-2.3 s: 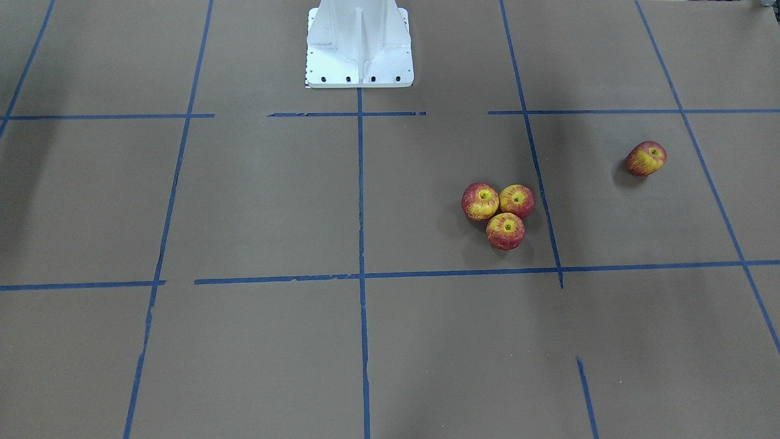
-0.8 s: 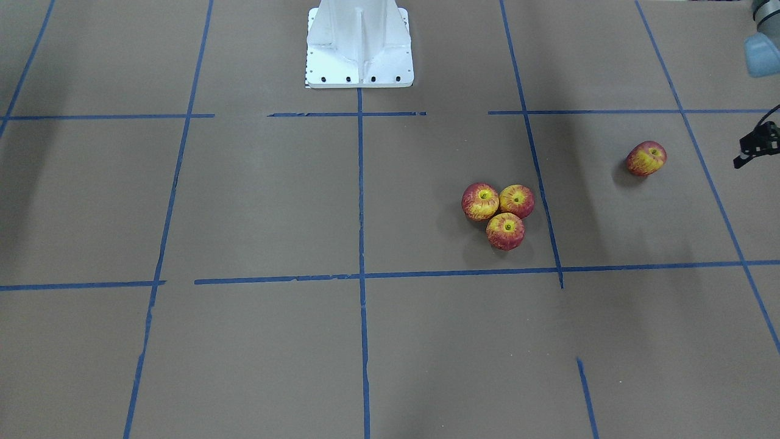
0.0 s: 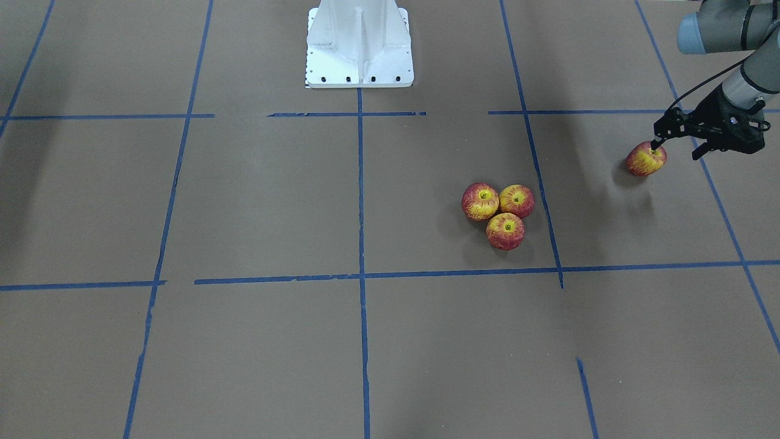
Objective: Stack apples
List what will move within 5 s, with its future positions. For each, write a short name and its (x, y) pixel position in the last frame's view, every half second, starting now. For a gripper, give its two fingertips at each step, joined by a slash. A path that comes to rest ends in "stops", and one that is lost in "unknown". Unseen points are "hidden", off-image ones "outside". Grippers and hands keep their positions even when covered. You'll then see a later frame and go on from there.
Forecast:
red-yellow apple: (646, 159) (646, 159) (646, 159) (645, 159) (644, 160) (619, 161) (586, 163) (544, 171) (512, 182) (512, 186) (512, 190)
robot's left gripper: (692, 158)/(654, 148) (678, 159)/(640, 149) (670, 165)/(632, 155) (661, 172)/(624, 161) (658, 171)/(623, 161) (648, 166)/(619, 157) (605, 166)/(576, 160) (544, 178)/(516, 178) (518, 189)/(488, 194) (522, 198)/(492, 204) (521, 198)/(491, 204)

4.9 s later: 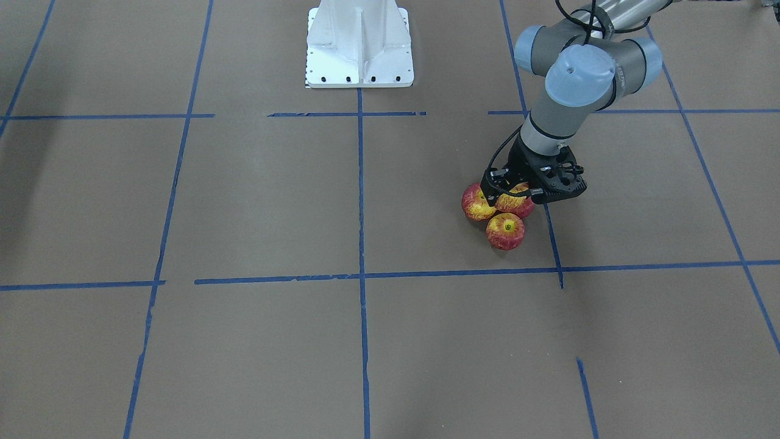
robot's left gripper: (522, 198)/(491, 204) (519, 201)/(489, 207) (518, 202)/(488, 208) (524, 200)/(485, 208) (526, 197)/(487, 205) (561, 181)/(517, 187) (631, 163)/(581, 166) outside/(724, 150) outside outside outside

